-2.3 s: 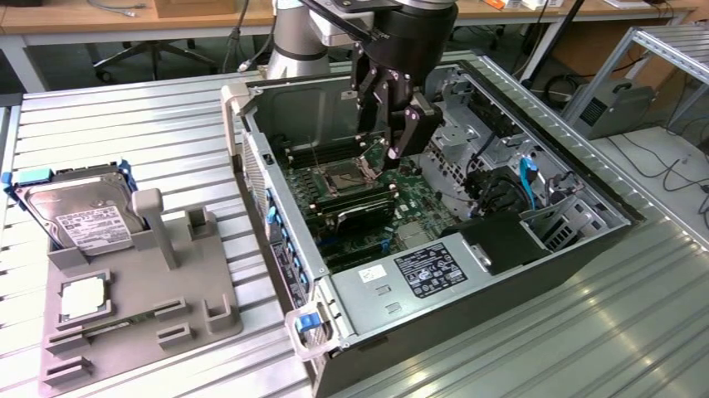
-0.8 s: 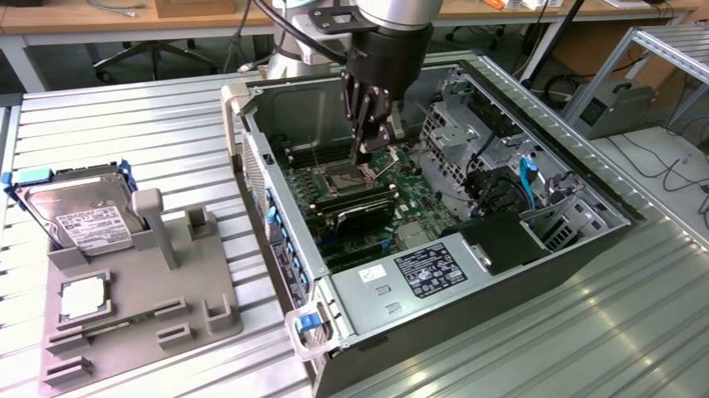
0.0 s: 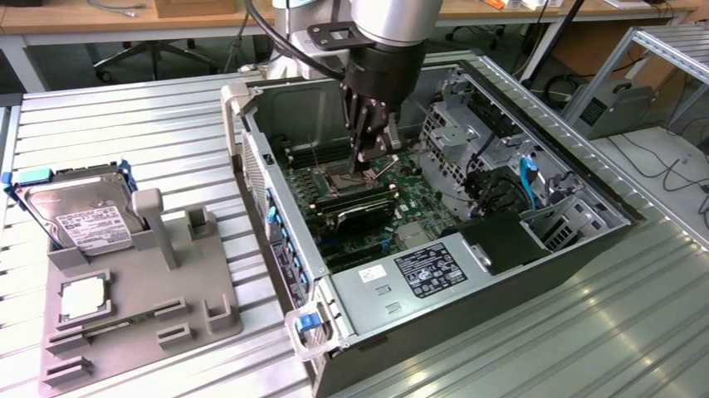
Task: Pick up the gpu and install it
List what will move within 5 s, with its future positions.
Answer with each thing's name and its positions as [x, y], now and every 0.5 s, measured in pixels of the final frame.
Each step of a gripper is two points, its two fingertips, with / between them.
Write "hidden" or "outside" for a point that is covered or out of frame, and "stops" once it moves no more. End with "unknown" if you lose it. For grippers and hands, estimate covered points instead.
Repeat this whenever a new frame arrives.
black robot gripper: [354, 169]/[359, 174] [354, 171]/[358, 175] [353, 174]/[357, 177] [353, 177]/[357, 181] [353, 180]/[356, 185] [352, 184]/[356, 188] [351, 189]/[354, 192] [350, 192]/[353, 196] stops

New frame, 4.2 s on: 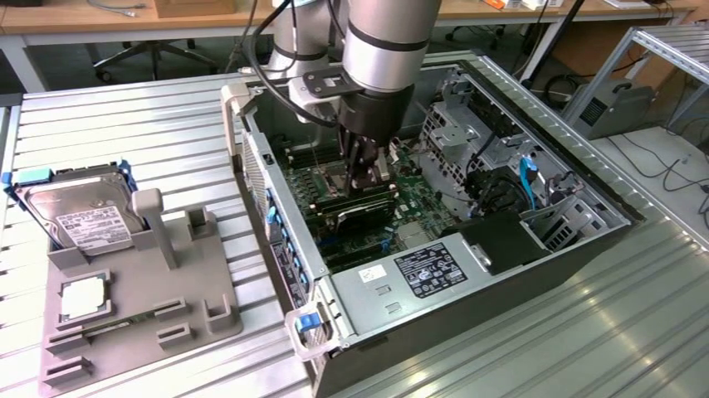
black robot gripper: [352, 193]/[356, 198] [352, 196]/[355, 200] [352, 198]/[355, 202] [351, 200]/[355, 204] [351, 201]/[354, 205] [350, 203]/[353, 208] stops

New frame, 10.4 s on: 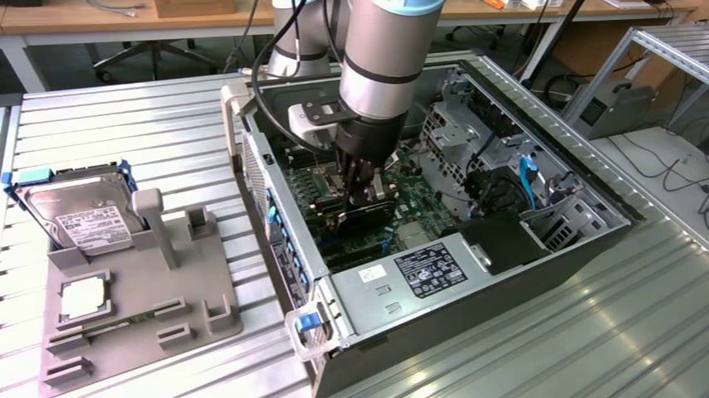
black robot gripper: [350, 209]/[353, 213] [350, 209]/[353, 213] [349, 209]/[353, 213] [349, 209]/[352, 213] [349, 207]/[352, 211] [349, 205]/[352, 209] [349, 200]/[352, 205] [351, 196]/[354, 201] [352, 191]/[356, 196] [354, 186]/[358, 190] [355, 185]/[359, 190]

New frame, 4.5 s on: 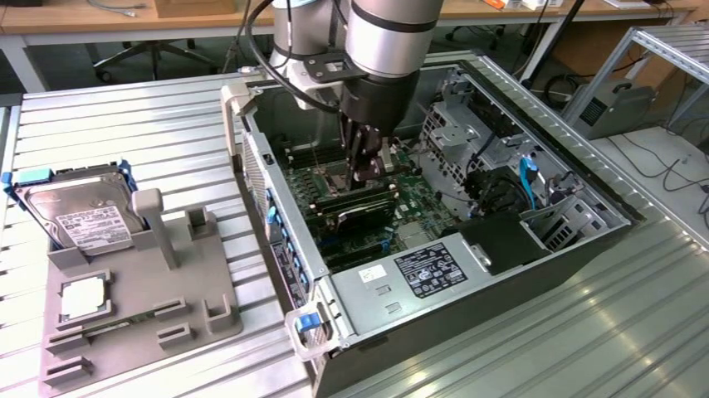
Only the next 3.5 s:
black robot gripper: [354, 186]/[358, 190] [355, 185]/[359, 190] [356, 184]/[360, 189] [357, 184]/[361, 188] [358, 181]/[362, 186] [359, 177]/[363, 182] [360, 174]/[364, 178] [360, 171]/[364, 176]

